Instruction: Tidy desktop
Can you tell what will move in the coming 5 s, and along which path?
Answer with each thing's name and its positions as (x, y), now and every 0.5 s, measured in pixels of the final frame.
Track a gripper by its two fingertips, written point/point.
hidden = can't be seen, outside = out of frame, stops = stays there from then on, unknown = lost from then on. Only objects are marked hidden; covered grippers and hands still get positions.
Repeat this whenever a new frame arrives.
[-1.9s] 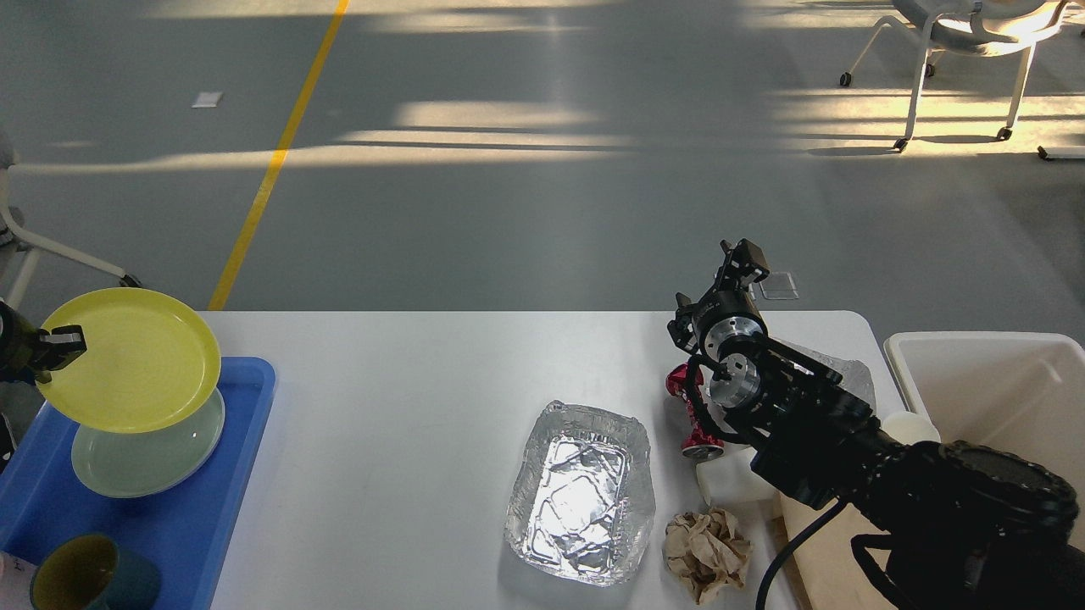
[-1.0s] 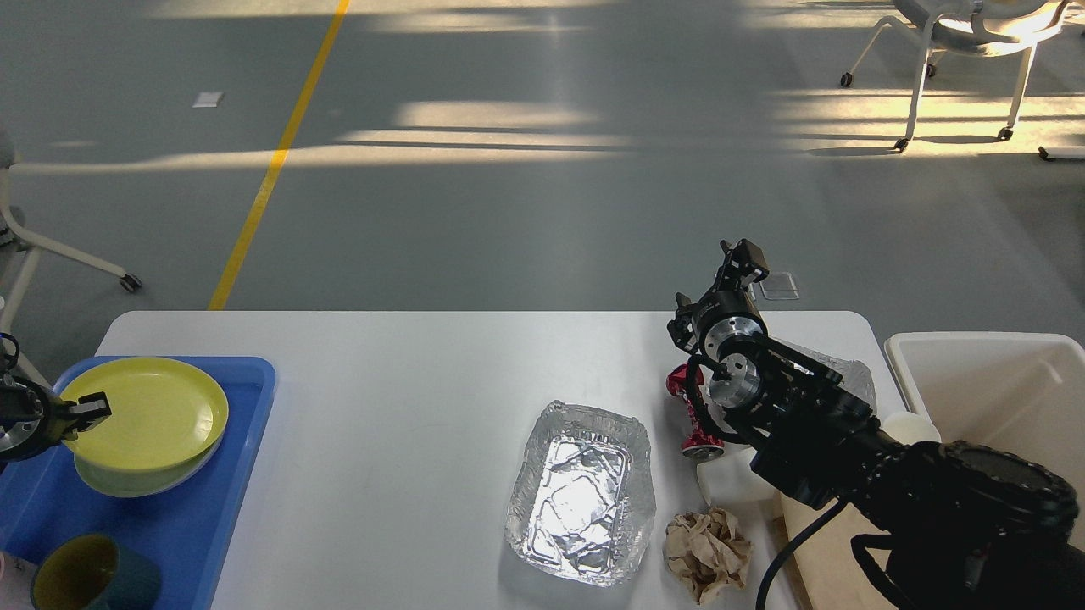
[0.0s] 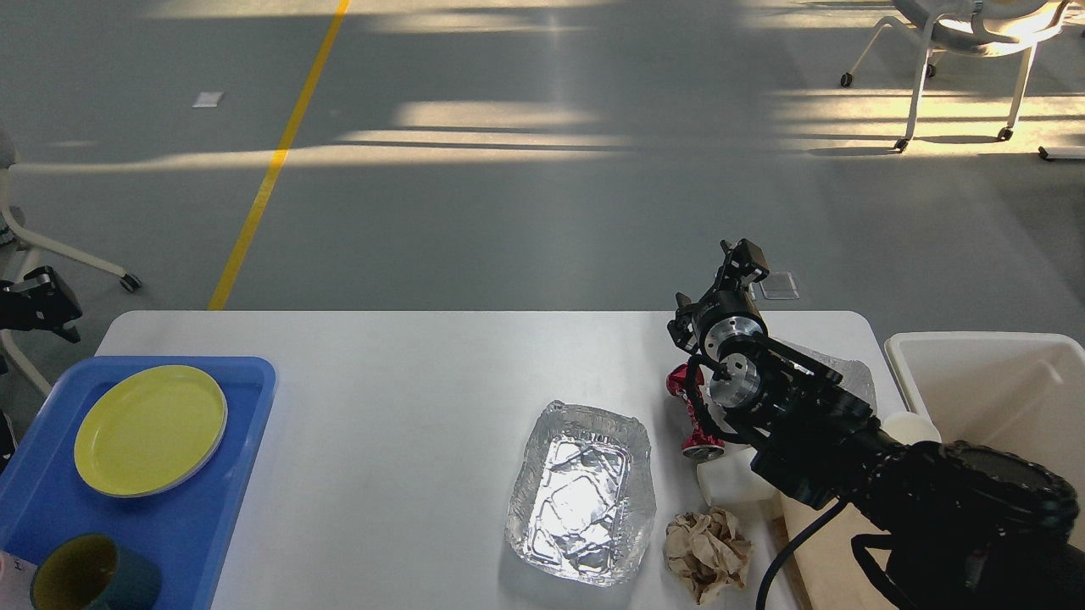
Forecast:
robot's left gripper: (61, 334)/outside (181, 210)/(93, 224) (280, 80)/(176, 76) outside outside outside outside outside outside/(241, 31) (227, 9)/(267, 84) (248, 93)/(284, 158)

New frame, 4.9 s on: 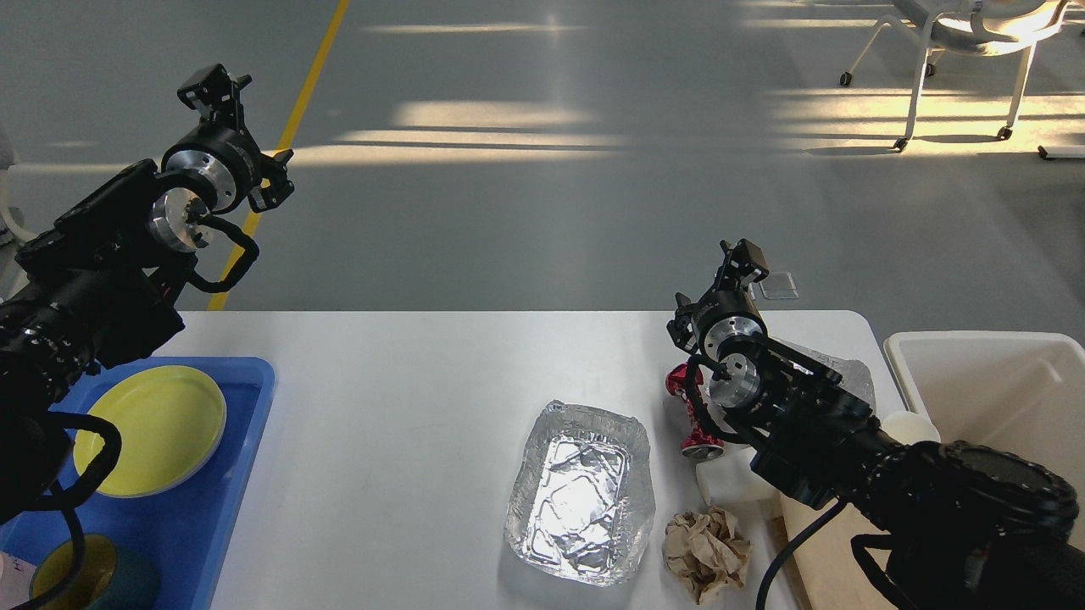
robot's left gripper: (245, 82)/(281, 149) (263, 130)/(299, 190) (248, 130)/(289, 186) (252, 153)/(292, 206) (257, 180)/(299, 228) (256, 172)/(299, 219) (251, 207)/(311, 241) stops

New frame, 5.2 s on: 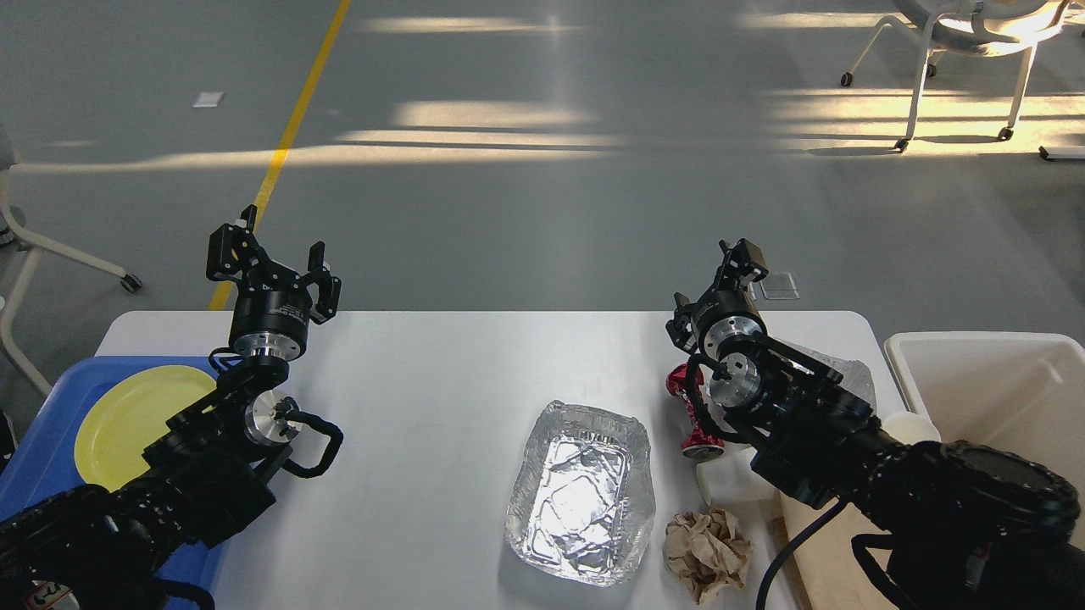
robot's right gripper: (727, 244)/(686, 291) (774, 172)/(726, 220) (783, 136)/(729, 184) (790, 133)/(735, 181) (805, 147)/(751, 194) (805, 145)/(751, 192) (834, 98)/(781, 153) outside/(723, 64) outside outside outside

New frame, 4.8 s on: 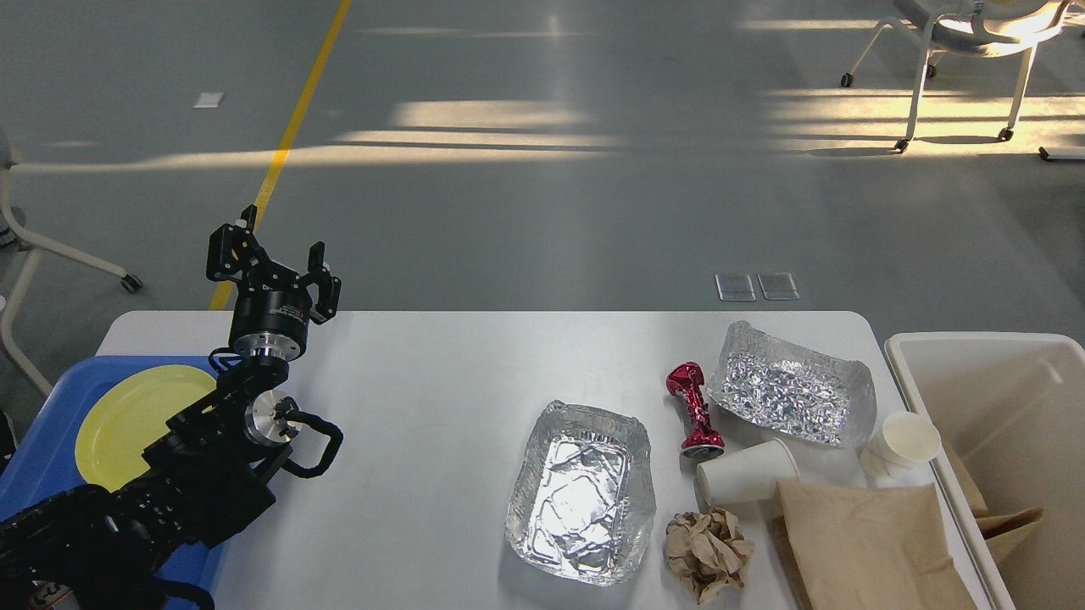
crumpled foil tray: (792, 386) (792, 386) (792, 386) (792, 386) (792, 386) (792, 386) (792, 386) (793, 384) (798, 399) (786, 357) (772, 233)
white paper cup: (900, 449) (900, 449) (900, 449) (900, 449) (900, 449) (900, 449) (900, 456) (902, 457) (916, 474) (924, 481) (924, 480)
robot's right gripper: outside outside (688, 169)/(762, 193) (721, 262)/(782, 281) (707, 347)/(766, 358) (714, 394)/(770, 381) (721, 419)/(772, 396) (735, 413)/(751, 406) (740, 405)/(740, 405) (717, 355)/(717, 355) (715, 201)/(715, 201)

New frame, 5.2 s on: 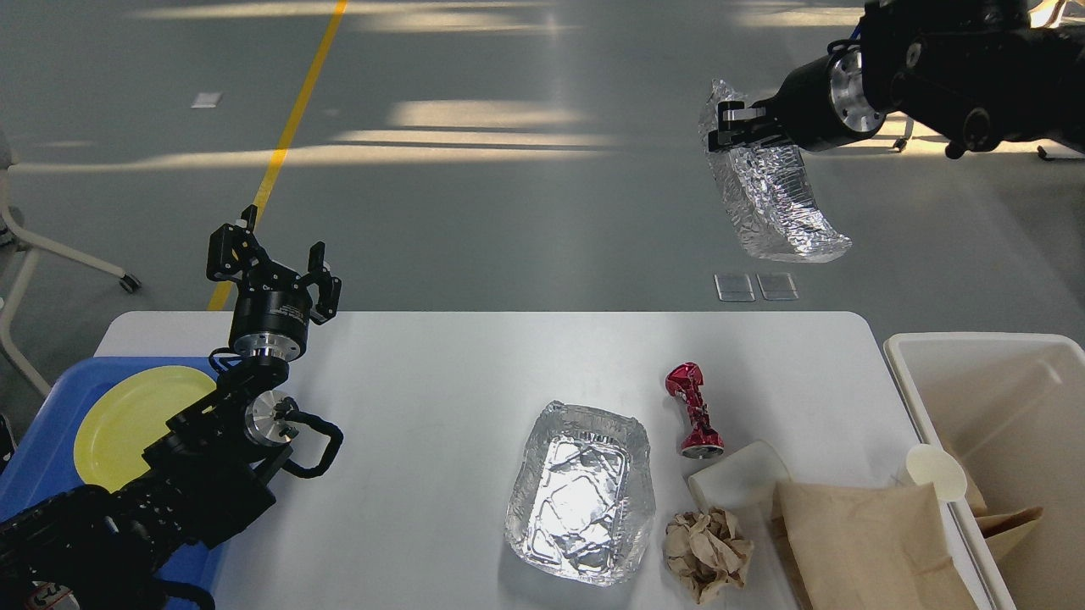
crumpled foil tray: (768, 178) (755, 77) (800, 72) (937, 217) (1028, 318) hidden hidden hidden hidden hidden hidden
robot's right gripper: (706, 133)/(706, 133) outside outside (862, 180)/(862, 180) (959, 296)/(971, 294) (952, 305)/(1022, 292) (848, 171)/(914, 176) (625, 1)/(697, 34) outside (636, 45)/(713, 76) (765, 278)/(835, 285)

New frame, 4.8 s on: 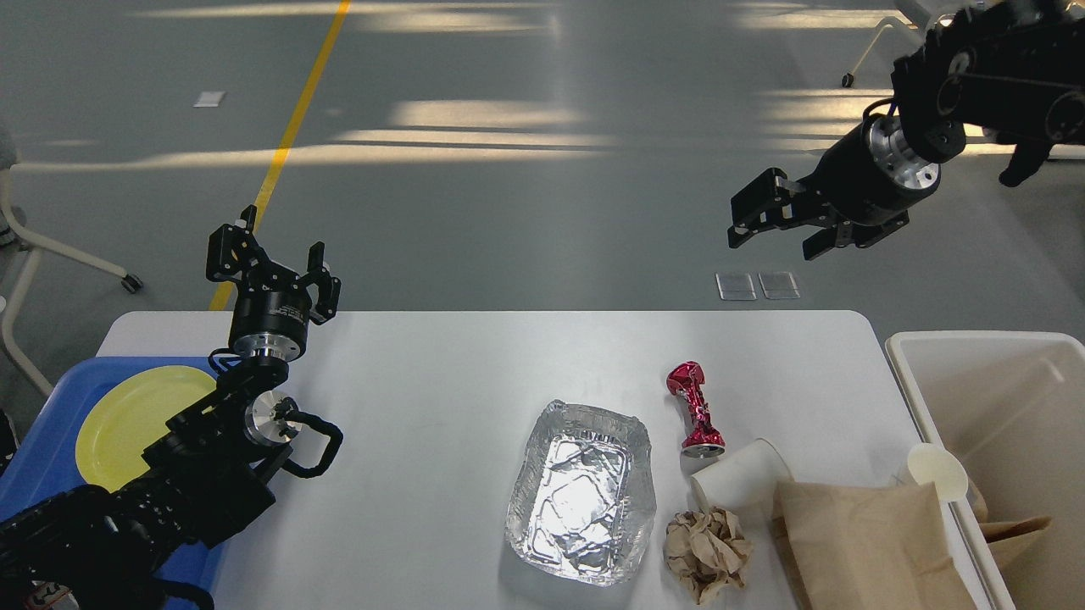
white paper cup: (924, 480) (924, 480) (924, 480) (924, 480) (924, 480) (924, 480) (909, 465) (901, 358) (863, 29) hidden (971, 308)
robot's right gripper: (720, 226)/(788, 237) (798, 352)/(871, 352) (853, 420)/(926, 418) (873, 430)/(949, 429) (858, 450)/(931, 461) (885, 468)/(896, 470) (876, 438)/(876, 438) (869, 329)/(869, 329) outside outside (935, 280)/(935, 280)

